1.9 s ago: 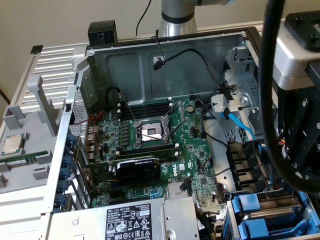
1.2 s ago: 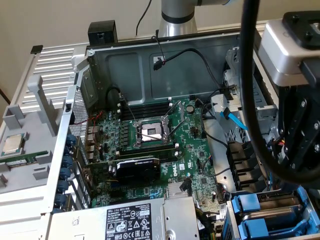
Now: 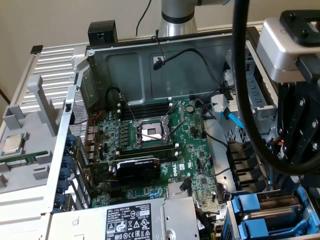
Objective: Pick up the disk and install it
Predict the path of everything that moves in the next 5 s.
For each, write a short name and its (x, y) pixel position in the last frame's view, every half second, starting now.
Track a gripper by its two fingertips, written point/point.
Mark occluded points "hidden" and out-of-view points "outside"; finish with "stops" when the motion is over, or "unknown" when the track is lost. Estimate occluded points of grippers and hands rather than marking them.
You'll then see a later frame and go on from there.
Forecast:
black robot gripper: (288, 191)/(279, 178) (287, 187)/(278, 174) (288, 183)/(278, 171) (289, 182)/(279, 170) (289, 182)/(279, 170) (289, 182)/(279, 170) (288, 182)/(278, 169) (287, 182)/(277, 169) (286, 182)/(276, 169) (285, 181)/(275, 169) (283, 184)/(274, 171)

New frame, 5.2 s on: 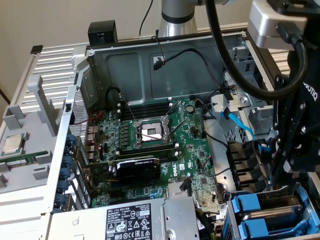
black robot gripper: (282, 185)/(273, 172) (283, 187)/(274, 174) (284, 189)/(275, 176) (284, 190)/(275, 177) (284, 191)/(275, 178) (284, 192)/(275, 179) stops

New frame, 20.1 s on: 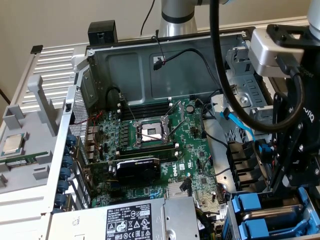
black robot gripper: (282, 197)/(273, 185) (282, 197)/(273, 185) (282, 198)/(273, 185) (283, 199)/(274, 185) (284, 197)/(275, 184) (285, 193)/(276, 180) (288, 187)/(278, 174) (291, 178)/(281, 165) (295, 167)/(284, 154) (296, 157)/(285, 144) (292, 149)/(281, 136)

